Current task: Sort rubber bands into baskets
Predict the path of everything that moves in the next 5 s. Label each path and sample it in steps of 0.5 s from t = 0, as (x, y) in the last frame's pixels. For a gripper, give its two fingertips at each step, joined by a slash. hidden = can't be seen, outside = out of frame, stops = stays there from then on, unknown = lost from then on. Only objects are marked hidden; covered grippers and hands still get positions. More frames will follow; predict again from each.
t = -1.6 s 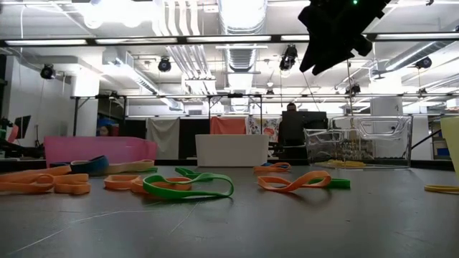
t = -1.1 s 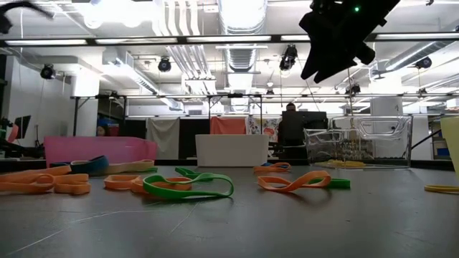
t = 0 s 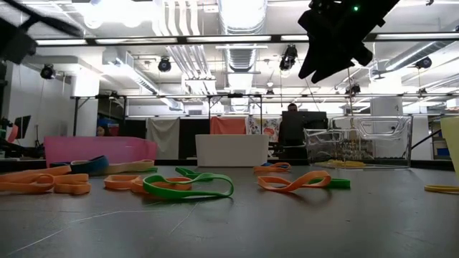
orange rubber band: (34, 174) (34, 174) (34, 174) (34, 174) (34, 174) (43, 175) (41, 174) (43, 166) (120, 170) (153, 174) (154, 176)
left gripper: outside outside (32, 125)/(57, 125) (35, 150)/(58, 149) (39, 165)/(58, 163) (41, 179)/(56, 175) (47, 175)/(55, 173) (60, 155)/(66, 153) (123, 84)/(127, 81) (133, 106)/(145, 100) (112, 181)/(135, 171)
right gripper: (300, 78)/(314, 82) (291, 75)/(304, 81) (282, 71)/(295, 79) (282, 71)/(295, 79) (282, 71)/(295, 79) (283, 72)/(295, 79) (283, 72)/(295, 79) (283, 72)/(295, 79) (254, 77)/(264, 84) (239, 80)/(249, 87) (235, 82)/(245, 87)

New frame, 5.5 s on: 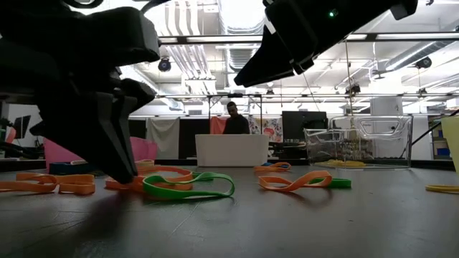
orange rubber band: (158, 174) (177, 108) (185, 81) (184, 81) (199, 81) (219, 81) (226, 106) (223, 128) hidden hidden hidden
left gripper: (125, 183)/(134, 178) (172, 100)/(177, 97) (186, 64)/(190, 61) (188, 62)/(192, 58) (184, 65)/(188, 62) (160, 60)/(164, 56) (151, 79)/(155, 74) (158, 87)/(162, 83) (154, 99)/(158, 95) (150, 110)/(154, 107) (141, 123)/(145, 121)
right gripper: (235, 82)/(245, 87) (231, 77)/(240, 84) (214, 62)/(218, 69) (193, 75)/(195, 80) (194, 74)/(196, 79) (221, 76)/(223, 81) (225, 98)/(228, 104) (220, 114)/(225, 118) (223, 99)/(230, 104) (227, 83)/(234, 90) (235, 66)/(242, 77)

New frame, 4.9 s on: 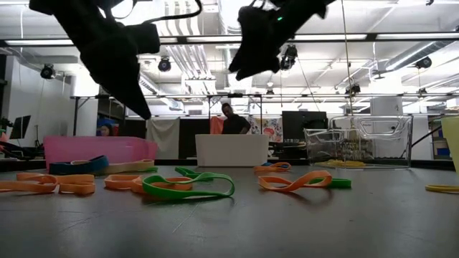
green rubber band: (194, 174) (194, 174) (193, 174) (192, 174) (194, 174) (195, 174) (198, 172) (208, 155) (218, 141) (227, 138) (233, 137)
left gripper: (146, 120)/(151, 117) (130, 134)/(135, 132) (162, 144)/(168, 141) (178, 177)/(185, 172) (185, 176)/(193, 172) (191, 175)/(201, 171) (198, 170)/(209, 166) (206, 146)/(213, 142) (212, 126)/(217, 122) (214, 122)/(218, 117) (207, 111)/(210, 102)
right gripper: (229, 70)/(237, 80) (252, 56)/(256, 72) (261, 64)/(262, 82) (263, 60)/(263, 79) (259, 63)/(260, 82) (256, 67)/(257, 85) (249, 77)/(251, 93) (230, 108)/(236, 119) (216, 133)/(223, 140) (219, 130)/(224, 135) (223, 127)/(227, 133)

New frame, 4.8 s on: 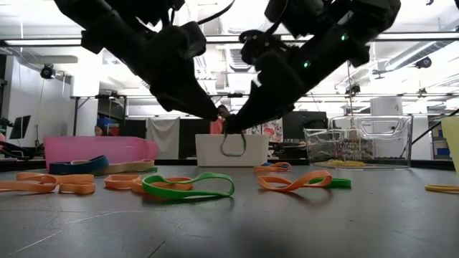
yellow rubber band: (444, 188) (444, 188) (444, 188) (444, 188) (444, 188) (444, 188) (444, 188) (444, 188) (435, 163) (342, 61) (311, 49)
left gripper: (214, 121)/(218, 115) (196, 95)/(199, 82) (198, 92)/(199, 79) (183, 80)/(178, 57) (182, 77)/(180, 56) stops
right gripper: (223, 127)/(227, 133) outside outside outside (425, 89)/(458, 75) (433, 158)/(458, 155) (427, 185)/(457, 192) (432, 187)/(444, 191) (406, 148)/(414, 148) (327, 34)/(331, 37) (302, 13)/(306, 18)

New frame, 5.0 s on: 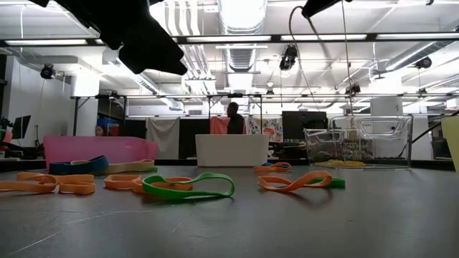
yellow rubber band: (311, 49) (320, 65) (329, 81) (342, 102) (350, 152) (353, 164) stops
left gripper: (184, 75)/(182, 54) (185, 77)/(184, 58) (186, 79)/(185, 62) (189, 81)/(187, 67) (190, 81)/(190, 68) (196, 76)/(196, 62) (199, 74)/(199, 59) (199, 75)/(199, 59) (199, 75)/(199, 59) (199, 75)/(199, 59) (191, 57)/(191, 41)
right gripper: (302, 13)/(306, 18) (313, 33)/(317, 37) (325, 54)/(328, 57) (329, 76)/(333, 80) (324, 81)/(334, 84) (296, 75)/(305, 81) (278, 88)/(283, 94) (273, 100)/(277, 105) (272, 101)/(276, 106) (270, 100)/(275, 104) (256, 123)/(260, 126)

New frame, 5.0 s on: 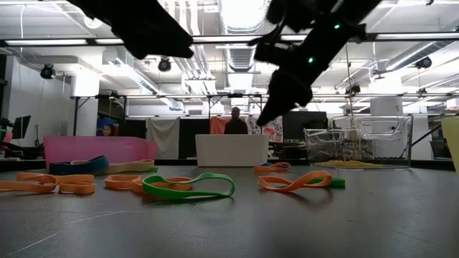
orange rubber band: (273, 168) (273, 168) (273, 168) (251, 162) (219, 117) (217, 100) (235, 107) (240, 125) hidden hidden hidden
left gripper: (191, 57)/(191, 41) (180, 63)/(180, 49) (177, 64)/(177, 51) (178, 64)/(178, 50) (173, 69)/(174, 59) (175, 70)/(177, 63) (185, 66)/(187, 62) (192, 70)/(193, 65) (189, 76)/(191, 70) (170, 102)/(173, 96) (153, 127)/(158, 123)
right gripper: (256, 123)/(260, 126) (260, 158)/(266, 160) (260, 170)/(266, 170) (241, 157)/(246, 159) (212, 108)/(216, 112) (211, 91)/(215, 95) (229, 99)/(233, 102) (234, 117)/(239, 120) (232, 113)/(240, 116) (233, 90)/(241, 92) (258, 62)/(262, 67)

